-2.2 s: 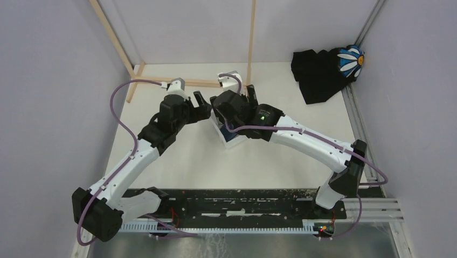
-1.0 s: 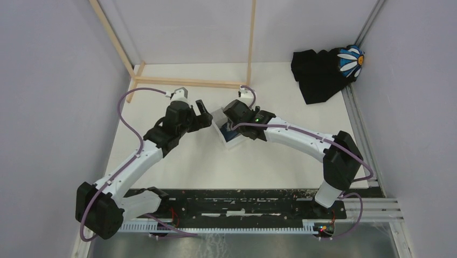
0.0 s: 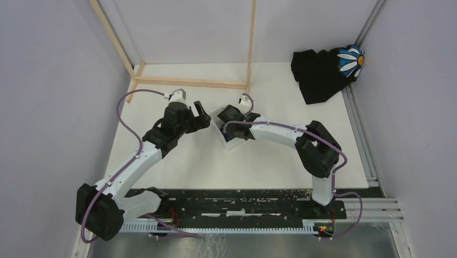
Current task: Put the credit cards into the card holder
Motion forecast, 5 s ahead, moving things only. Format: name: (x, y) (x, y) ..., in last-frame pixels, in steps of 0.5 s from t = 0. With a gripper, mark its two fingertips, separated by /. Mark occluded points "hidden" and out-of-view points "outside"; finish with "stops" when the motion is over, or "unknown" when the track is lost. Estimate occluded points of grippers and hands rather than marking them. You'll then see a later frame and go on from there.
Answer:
dark blue card holder: (229, 132) (230, 132) (233, 131) (239, 132) (241, 132) hidden hidden hidden hidden (266, 133) (259, 138)
clear plastic tray: (229, 127) (229, 127) (230, 127) (233, 129) (233, 129) (236, 131) (236, 131) (236, 131) (239, 131) (238, 129) (231, 128)
stack of grey credit cards: (223, 118) (222, 118) (222, 118) (223, 123) (223, 123) (226, 124) (226, 125) (227, 125) (229, 124) (229, 121) (225, 119)
robot's left gripper: (192, 122)/(210, 118) (191, 122)/(208, 118) (190, 120)/(207, 116) (189, 120)/(206, 115) (191, 121)/(208, 116) (192, 121)/(208, 116) (197, 124)/(211, 121) (217, 147)/(220, 147) (221, 143)/(223, 143) (215, 133)/(217, 133) (209, 127)/(210, 126)
robot's right gripper: (230, 128)/(241, 132) (231, 124)/(242, 130) (232, 122)/(244, 129) (238, 125)/(249, 130) (244, 126)/(244, 126) (244, 121)/(244, 121) (257, 110)/(257, 110) (279, 116)/(279, 116) (276, 119)/(276, 119) (268, 123)/(268, 123) (259, 129)/(259, 129)

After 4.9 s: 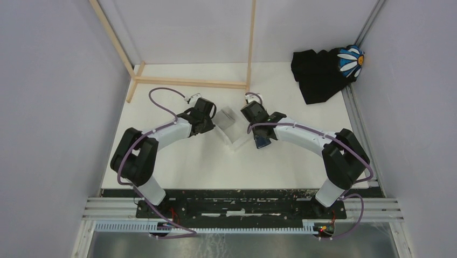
dark blue card holder: (261, 137) (255, 139) (254, 145) (247, 159) (243, 161) (242, 161) hidden hidden (240, 157) stops
robot's left gripper: (209, 127)/(210, 126) (202, 123)/(204, 123) (203, 119)/(207, 117) (213, 143)/(217, 142) (219, 149)/(224, 148) (220, 151)/(225, 150) (215, 151)/(222, 149) (207, 154)/(214, 151) (203, 156)/(211, 152) stops
robot's right gripper: (261, 128)/(261, 128) (253, 130)/(253, 130) (255, 128)/(255, 128) (248, 151)/(248, 151) (240, 154)/(247, 153) (241, 154)/(254, 151) (232, 160)/(247, 151) (235, 170)/(248, 158) (236, 171)/(248, 160) (237, 171)/(248, 160) (242, 166)/(248, 160)

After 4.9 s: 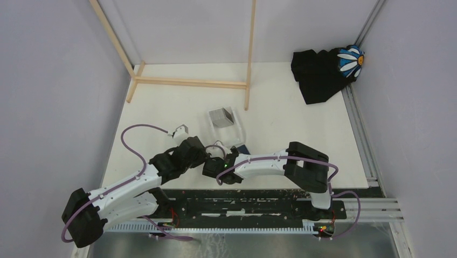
dark blue card holder: (240, 156) (235, 158) (228, 160) (222, 162) (225, 161) (231, 160) stops
robot's left gripper: (201, 157)/(209, 152) (200, 156)/(208, 152) (201, 154)/(209, 149) (202, 152)/(210, 148) (208, 154)/(215, 151) (215, 153)/(222, 151) (219, 151)/(226, 149) (217, 155)/(224, 153) (217, 157)/(224, 155) stops
robot's right gripper: (239, 168)/(248, 159) (246, 162)/(247, 161) (234, 164)/(235, 163) (225, 167)/(226, 167) (231, 163)/(231, 164) (238, 163)/(243, 164) (242, 153)/(249, 151) (235, 156)/(243, 153) (232, 157)/(240, 153) stops

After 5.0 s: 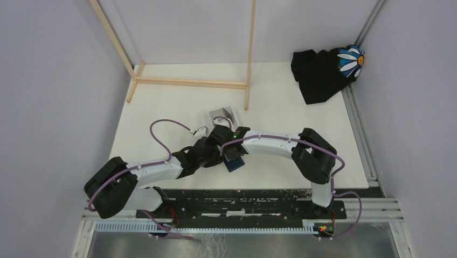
dark blue card holder: (232, 159) (234, 157) (235, 155) (237, 154) (239, 154) (243, 155) (250, 158) (254, 163) (253, 165) (252, 167) (249, 167)
robot's left gripper: (216, 159)/(223, 157) (216, 159)/(223, 157) (217, 157)/(224, 155) (222, 150)/(229, 148) (227, 148)/(234, 146) (233, 152)/(239, 150) (243, 156)/(246, 155) (247, 161)/(247, 161) (245, 165)/(245, 165) (243, 167)/(243, 167) (240, 167)/(240, 167)
robot's right gripper: (232, 156)/(238, 153) (234, 153)/(238, 150) (233, 153)/(241, 149) (236, 153)/(243, 149) (237, 154)/(244, 151) (242, 155)/(248, 152) (249, 158)/(255, 155) (252, 161)/(259, 158) (253, 164)/(259, 161) (252, 164)/(255, 163) (252, 164)/(253, 163)

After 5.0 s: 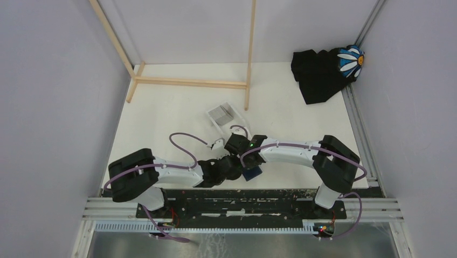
dark blue card holder: (249, 167) (243, 165) (231, 152) stops
robot's left gripper: (240, 167)/(240, 167) (233, 164)/(233, 164) (221, 151)/(222, 151) (212, 150)/(217, 148) (205, 149)/(210, 147) (201, 147)/(208, 144) (199, 144)/(208, 139) (198, 142)/(208, 137) stops
robot's right gripper: (252, 164)/(253, 163) (261, 159)/(261, 159) (251, 148)/(251, 148) (251, 145)/(255, 143) (239, 124)/(244, 123) (220, 111)/(226, 109) (221, 105)/(227, 104) (220, 106)/(224, 106) stops

